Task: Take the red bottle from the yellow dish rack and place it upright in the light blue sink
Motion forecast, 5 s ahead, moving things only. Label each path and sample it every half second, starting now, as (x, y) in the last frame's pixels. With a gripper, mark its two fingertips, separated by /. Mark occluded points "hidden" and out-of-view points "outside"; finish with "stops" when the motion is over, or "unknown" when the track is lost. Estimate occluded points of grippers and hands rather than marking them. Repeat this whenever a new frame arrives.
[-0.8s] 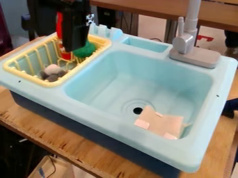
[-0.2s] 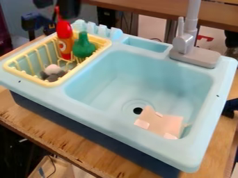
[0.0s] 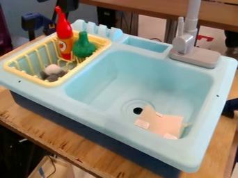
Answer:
red bottle with orange label: (64, 35) (64, 35) (64, 35) (64, 35) (64, 35) (56, 20) (56, 2) (82, 16) (115, 42) (142, 63) (140, 64)
black robot gripper: (46, 0)/(69, 11) (49, 0)/(70, 8) (51, 2)/(71, 9) (50, 8)/(70, 14) (52, 16)/(66, 20) outside outside outside outside (135, 44)/(148, 50) (135, 47)/(147, 52)

